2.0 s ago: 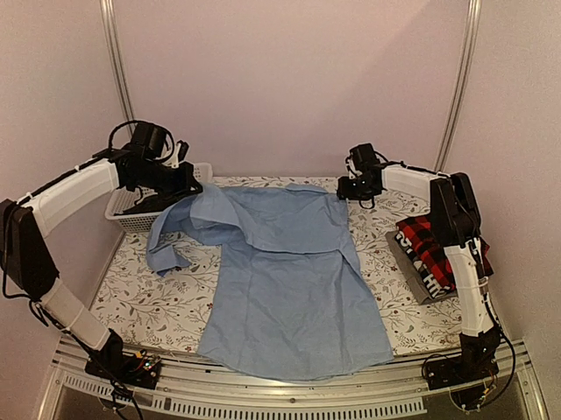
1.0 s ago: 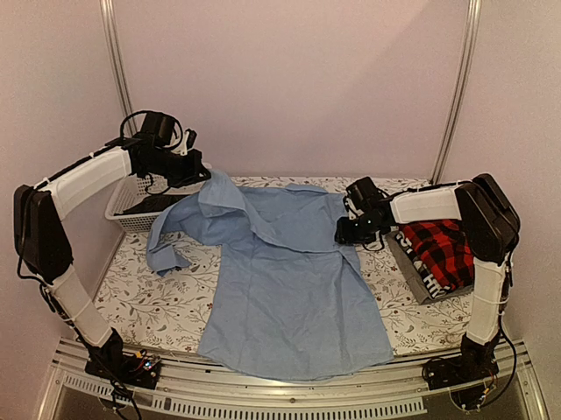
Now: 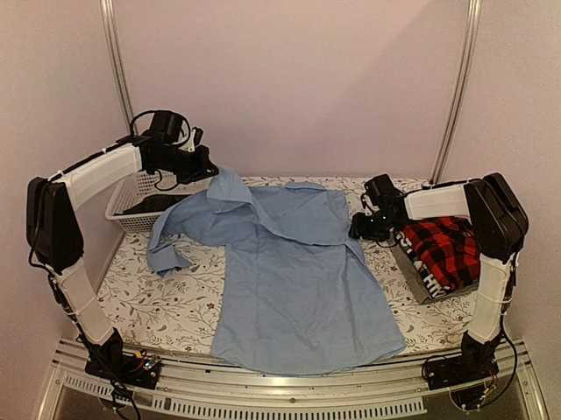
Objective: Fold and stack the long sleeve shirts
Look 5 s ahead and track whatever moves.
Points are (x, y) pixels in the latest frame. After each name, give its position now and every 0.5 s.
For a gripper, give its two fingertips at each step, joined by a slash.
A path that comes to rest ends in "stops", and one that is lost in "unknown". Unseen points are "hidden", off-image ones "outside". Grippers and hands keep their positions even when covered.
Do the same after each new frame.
light blue long sleeve shirt: (284, 276) (284, 275) (284, 275) (284, 274) (284, 274) (281, 272) (272, 265) (263, 260) (261, 261) (261, 264) (261, 267)
robot's left gripper: (218, 172)/(218, 172) (218, 167)/(218, 167) (218, 165)/(218, 165) (219, 165)/(219, 165) (221, 163)/(221, 163) (221, 157)/(221, 157) (223, 126)/(223, 126) (214, 123)/(214, 123) (214, 125)/(214, 125) (216, 127)/(216, 127) (218, 134)/(218, 134)
robot's right gripper: (350, 233)/(365, 235) (356, 259)/(379, 261) (367, 284)/(390, 286) (379, 312)/(398, 314) (388, 336)/(403, 337) (393, 333)/(393, 333) (357, 324)/(357, 324) (297, 323)/(297, 323) (293, 321)/(293, 321) (297, 337)/(297, 337) (289, 335)/(306, 334)

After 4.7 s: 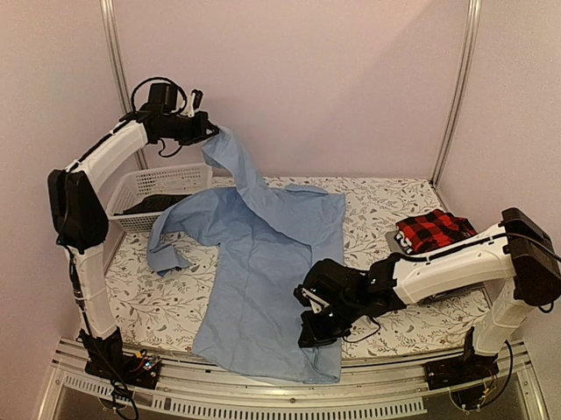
light blue long sleeve shirt: (261, 265) (261, 267) (261, 269) (263, 270) (267, 269) (274, 266) stops
robot's left gripper: (217, 132)/(217, 132) (219, 136)/(219, 136) (224, 148)/(224, 148) (232, 156)/(232, 156) (249, 161)/(249, 161) (280, 189)/(280, 189) (313, 224)/(313, 224) (327, 258)/(338, 260) (293, 238)/(307, 239) (276, 235)/(291, 234) (274, 231)/(289, 230)
robot's right gripper: (300, 346)/(300, 346) (299, 291)/(316, 294) (325, 214)/(331, 218) (321, 217)/(324, 219) (322, 204)/(325, 207) (323, 200)/(328, 205) (341, 185)/(351, 192) (347, 218)/(361, 224) (340, 255)/(352, 256) (341, 277)/(352, 279) (343, 279)/(345, 280)

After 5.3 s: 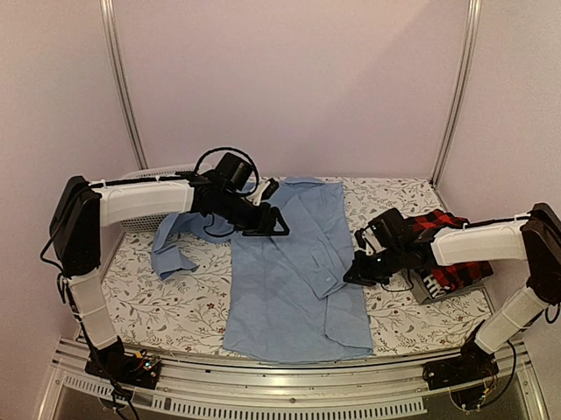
light blue long sleeve shirt: (277, 264) (277, 264) (277, 264) (277, 264) (277, 264) (277, 264) (284, 259) (303, 253) stops
robot's left gripper: (272, 233)/(287, 232) (278, 232)/(292, 231) (286, 237)/(299, 235) (285, 238)/(299, 236) (270, 245)/(284, 244) (254, 246)/(268, 246) (246, 252)/(260, 251) (217, 249)/(233, 247) (176, 263)/(197, 256) (183, 266)/(205, 260) (201, 265)/(210, 264)
robot's right gripper: (344, 280)/(344, 280) (353, 308)/(353, 308) (356, 321)/(356, 321) (351, 307)/(367, 310) (333, 221)/(340, 223) (325, 220)/(328, 221) (329, 213)/(332, 215) (352, 205)/(356, 208) (343, 195)/(353, 200) (322, 189)/(333, 192) (312, 197)/(324, 199)

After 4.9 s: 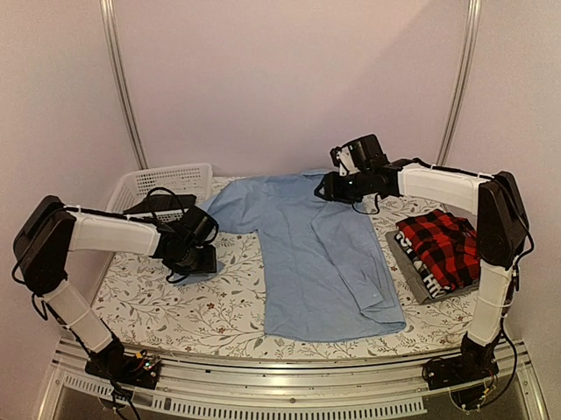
light blue long sleeve shirt: (303, 253) (306, 253) (309, 253) (309, 253) (309, 253) (310, 251) (317, 252) (320, 254) (319, 253) (318, 251) (318, 248)
robot's left gripper: (196, 266)/(214, 265) (220, 250)/(220, 250) (239, 233)/(239, 233) (240, 233)/(240, 233) (239, 231)/(239, 231) (217, 208)/(232, 202) (228, 262)/(241, 259) (253, 314)/(265, 314) (267, 329)/(268, 329) (259, 327)/(259, 327) (243, 320)/(246, 320)
robot's right gripper: (315, 193)/(327, 195) (301, 215)/(315, 214) (258, 247)/(280, 230) (237, 252)/(259, 230) (237, 238)/(240, 235) (252, 222)/(252, 222) (333, 166)/(333, 166) (353, 174)/(353, 174) (354, 171)/(354, 171) (353, 167)/(353, 167) (355, 158)/(355, 158)

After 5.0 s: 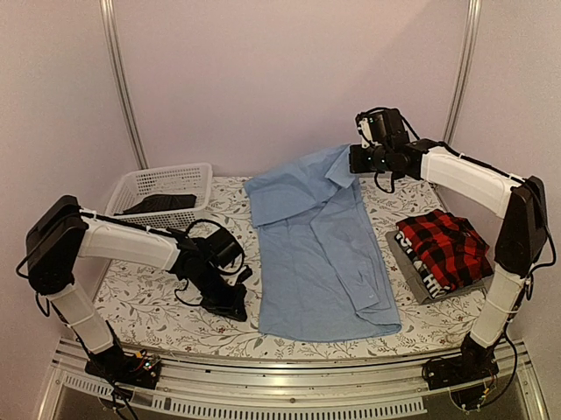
light blue long sleeve shirt: (318, 248) (318, 246) (313, 244) (306, 241) (315, 240) (325, 246) (328, 250) (327, 257) (319, 269) (318, 270) (323, 265)
robot's left gripper: (243, 320)/(246, 320) (256, 328)/(265, 329) (262, 328)/(262, 328) (225, 323)/(225, 323) (254, 309)/(254, 309) (277, 328)/(277, 328) (283, 334)/(283, 334) (283, 326)/(292, 332) (272, 237)/(280, 236) (287, 201)/(292, 199) (289, 186)/(295, 184)
robot's right gripper: (355, 158)/(355, 158) (355, 155)/(355, 155) (358, 149)/(358, 149) (367, 117)/(367, 117) (376, 117)/(376, 117) (400, 129)/(400, 129) (408, 141)/(408, 141) (397, 157)/(397, 157) (346, 211)/(346, 211) (342, 223)/(342, 223) (392, 200)/(392, 200)

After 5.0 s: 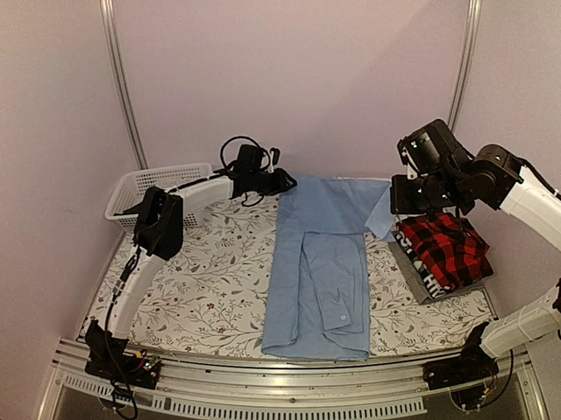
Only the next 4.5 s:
robot's left gripper: (289, 186)/(295, 184) (293, 199)/(299, 195) (290, 196)/(298, 188) (285, 194)/(292, 187) (280, 203)/(282, 200) (298, 236)/(301, 234) (292, 235)/(296, 232) (284, 225)/(289, 221) (268, 247)/(273, 245) (259, 272)/(269, 269)
robot's right gripper: (392, 200)/(392, 200) (412, 196)/(412, 196) (376, 220)/(376, 220) (327, 252)/(327, 252) (312, 272)/(312, 272) (306, 281)/(306, 281) (297, 305)/(297, 305) (286, 310)/(302, 303) (316, 266)/(324, 265) (322, 224)/(328, 225)

